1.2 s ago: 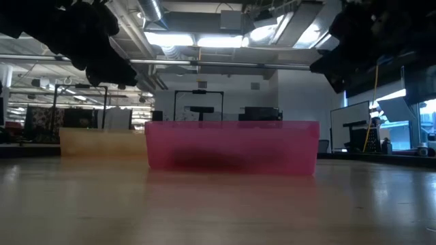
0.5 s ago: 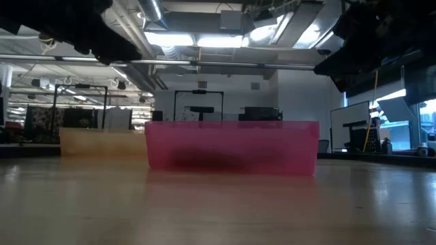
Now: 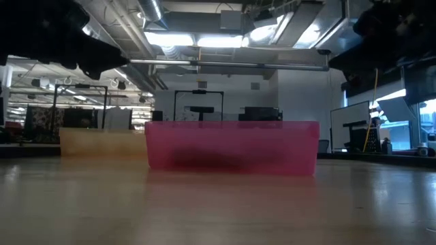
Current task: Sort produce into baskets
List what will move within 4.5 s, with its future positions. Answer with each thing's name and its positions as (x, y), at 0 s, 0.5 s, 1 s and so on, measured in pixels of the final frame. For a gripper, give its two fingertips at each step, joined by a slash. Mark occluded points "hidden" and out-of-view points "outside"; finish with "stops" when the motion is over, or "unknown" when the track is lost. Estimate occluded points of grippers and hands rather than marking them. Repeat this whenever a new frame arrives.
robot's left gripper: (126, 61)/(119, 53) (116, 59)/(107, 51) (111, 58)/(102, 49) stops
robot's right gripper: (329, 63)/(329, 63) (342, 53)/(341, 54) (349, 58)/(349, 58) (348, 65)/(348, 65) stops

